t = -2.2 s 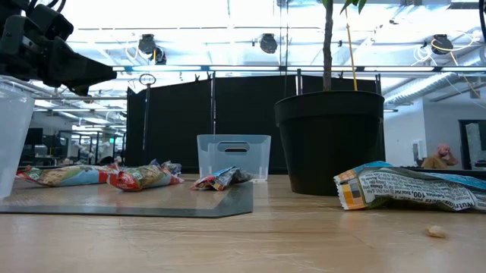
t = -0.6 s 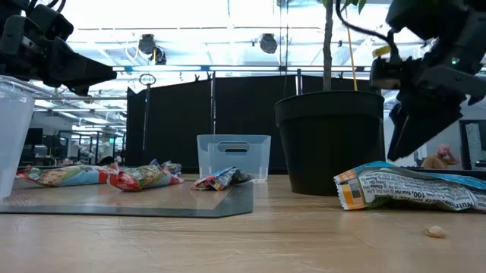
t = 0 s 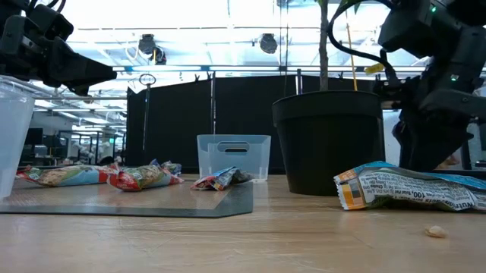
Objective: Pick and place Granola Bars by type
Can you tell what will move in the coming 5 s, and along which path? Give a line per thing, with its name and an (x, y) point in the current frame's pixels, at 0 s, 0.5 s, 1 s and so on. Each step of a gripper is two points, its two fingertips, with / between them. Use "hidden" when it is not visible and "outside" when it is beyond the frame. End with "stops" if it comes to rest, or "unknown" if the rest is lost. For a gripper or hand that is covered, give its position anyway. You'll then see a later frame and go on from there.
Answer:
green and tan granola bar: hidden hidden (422, 174) (422, 158) (392, 125) (376, 91) (376, 61) hidden hidden hidden hidden
robot's right gripper: (398, 161)/(393, 163) (402, 162)/(399, 164) (404, 163)/(404, 163) (410, 142)/(410, 142) (383, 97)/(383, 97) (378, 87)/(378, 87) (383, 22)/(383, 22) outside outside outside outside

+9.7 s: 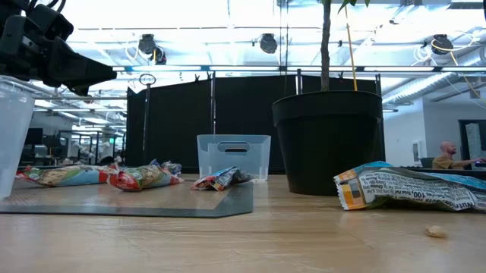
plant in black pot: (327, 133) (327, 133) (327, 133) (327, 133) (327, 133) (327, 133) (327, 133) (327, 133) (316, 133) (311, 133) (311, 133)
robot's right gripper: outside outside outside outside (470, 81)/(444, 98) (482, 70)/(448, 90) (474, 24)/(432, 46) (458, 43)/(456, 44) (399, 132)/(399, 132) (420, 120)/(420, 120) (455, 134)/(455, 134)

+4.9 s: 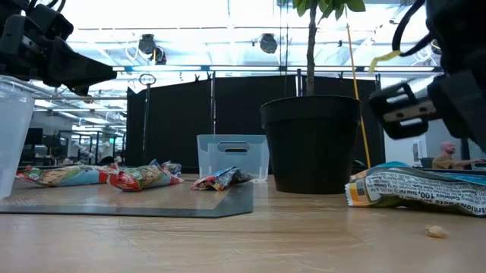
blue granola bar: (422, 189) (416, 187) (429, 183) (432, 183) (432, 184) (435, 187) (441, 183) (439, 180) stops
robot's right gripper: (451, 118)/(451, 118) (430, 160)/(430, 160) (412, 161)/(412, 161) (404, 160)/(404, 160) (394, 122)/(394, 122) (415, 149)/(415, 149) (428, 157)/(428, 157) (403, 127)/(403, 127) (419, 128)/(416, 128) (427, 164)/(423, 163) (423, 166)/(420, 166)

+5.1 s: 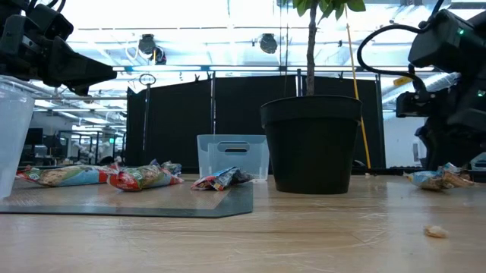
blue granola bar: (437, 178) (445, 182) (443, 182) (443, 182) (444, 182) (446, 182) (444, 180) (405, 158) (391, 116) (438, 37) hidden
robot's right gripper: (423, 166)/(422, 166) (403, 156)/(403, 156) (404, 135)/(401, 137) (392, 140)/(384, 145) (389, 150)/(381, 155) (396, 155)/(390, 158) (392, 155)/(392, 155) (372, 121)/(372, 121) (401, 79)/(401, 79) outside outside

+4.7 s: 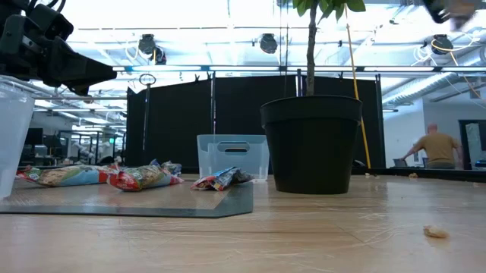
robot's right gripper: outside outside outside (464, 77)/(464, 77) outside outside outside outside (430, 16)/(430, 16) (401, 25)/(401, 25) (379, 37)/(379, 37)

